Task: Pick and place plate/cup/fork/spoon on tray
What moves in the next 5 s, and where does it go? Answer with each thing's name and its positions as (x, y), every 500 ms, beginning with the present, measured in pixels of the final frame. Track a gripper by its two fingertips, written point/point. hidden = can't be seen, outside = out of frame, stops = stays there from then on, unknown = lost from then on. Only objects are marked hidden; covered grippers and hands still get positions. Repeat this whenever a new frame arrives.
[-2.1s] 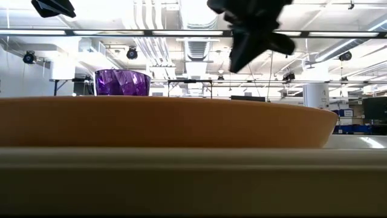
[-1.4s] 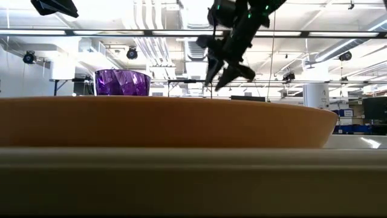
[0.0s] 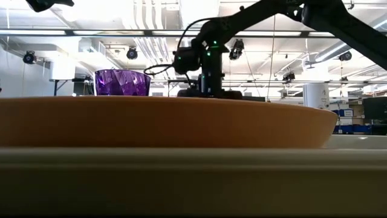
spoon with orange handle: hidden hidden hidden hidden hidden hidden hidden (264, 64) (311, 57) (342, 57) (347, 94)
right gripper: (197, 133)/(221, 134) (203, 136)/(225, 137) (210, 141)/(229, 142) (218, 142)/(226, 142) (220, 137)/(225, 137) (220, 131)/(224, 131) (240, 94)/(244, 94) (257, 69)/(260, 68) (297, 67)/(301, 66) (320, 70)/(324, 69) (321, 105)/(327, 104)

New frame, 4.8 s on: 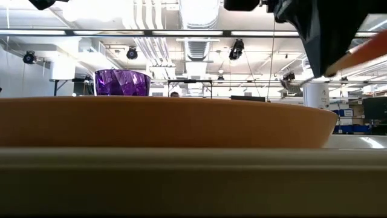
spoon with orange handle: (342, 64) (354, 140) hidden hidden hidden hidden hidden hidden hidden hidden hidden
right gripper: (317, 78)/(322, 77) (328, 145)/(334, 145) (340, 161)/(350, 161) (343, 161)/(360, 161) (315, 138)/(337, 139) (268, 99)/(291, 101) (202, 92)/(215, 93) (184, 102)/(196, 103) (179, 115)/(193, 116) (173, 127)/(191, 129) (175, 134)/(191, 136)

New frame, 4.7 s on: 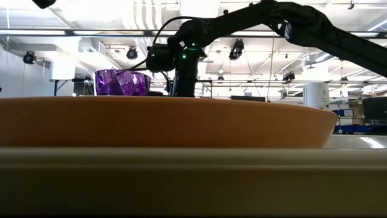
fork with orange handle: hidden hidden hidden hidden (216, 87) (235, 34) (318, 39) (359, 73) (370, 104) hidden hidden
right gripper: (171, 133)/(190, 134) (177, 135)/(191, 136) (184, 138)/(192, 138) (193, 131)/(197, 131) (213, 88)/(216, 88) (223, 40)/(226, 39) (295, 54)/(298, 53) (338, 87)/(342, 86) (371, 109)/(373, 108) (377, 123)/(379, 123) (360, 144)/(365, 143)

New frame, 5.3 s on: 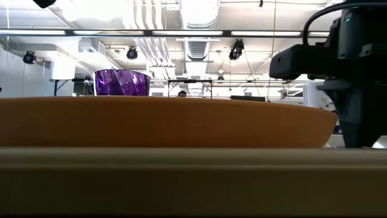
beige tray: (193, 177) (193, 177) (193, 177) (193, 177) (193, 177) (193, 177) (193, 177) (193, 177) (193, 168) (193, 160) (193, 151)
orange plate: (155, 125) (155, 125) (155, 125) (155, 125) (155, 125) (155, 125) (155, 125) (155, 125) (162, 127) (170, 128) (178, 130)
purple faceted cup: (123, 102) (123, 102) (123, 102) (123, 102) (123, 102) (123, 102) (123, 102) (123, 102) (129, 105) (135, 107) (141, 110)
right gripper: (350, 156)/(356, 156) (348, 157)/(354, 157) (346, 158)/(352, 158) (346, 158)/(352, 158) (343, 158)/(357, 158) (297, 111)/(311, 113) (244, 106)/(254, 107) (204, 148)/(214, 150) (204, 147)/(213, 148) (204, 145)/(212, 146) (204, 144)/(212, 145)

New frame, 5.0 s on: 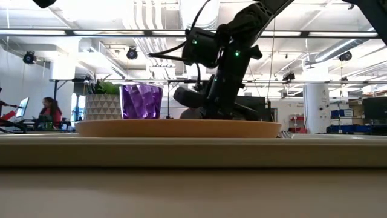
beige tray: (193, 151) (197, 151) (200, 150) stops
orange plate: (178, 130) (182, 130) (187, 131) stops
purple faceted cup: (141, 110) (145, 111) (148, 111) stops
left gripper: outside outside outside outside (65, 3)/(68, 1) (57, 3)/(59, 1) (53, 4)/(56, 2) (50, 5)/(53, 3) (50, 6)/(52, 3) (47, 4)/(49, 2) (66, 15)/(69, 13)
right gripper: (204, 144)/(212, 145) (209, 144)/(216, 145) (213, 144)/(220, 145) (208, 126)/(213, 127) (200, 105)/(203, 107) outside outside outside (323, 0)/(327, 0) (331, 0)/(335, 0) (336, 0)/(339, 0)

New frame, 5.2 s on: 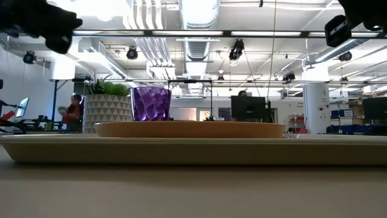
left gripper: (80, 23)/(83, 21) (80, 30)/(83, 28) (71, 31)/(74, 30) (71, 31)/(74, 29) (72, 31)/(75, 29) (73, 32)/(75, 30) (73, 32)/(76, 31) (74, 33)/(76, 31) (81, 40)/(83, 39) (85, 44)/(87, 43) (86, 44)/(88, 43)
right gripper: (335, 0)/(338, 0) (349, 8)/(351, 6) (347, 27)/(349, 25) (316, 42)/(318, 39) (303, 59)/(304, 58) (299, 67)/(301, 65) (300, 64)/(301, 62) (300, 61)/(302, 59) stops

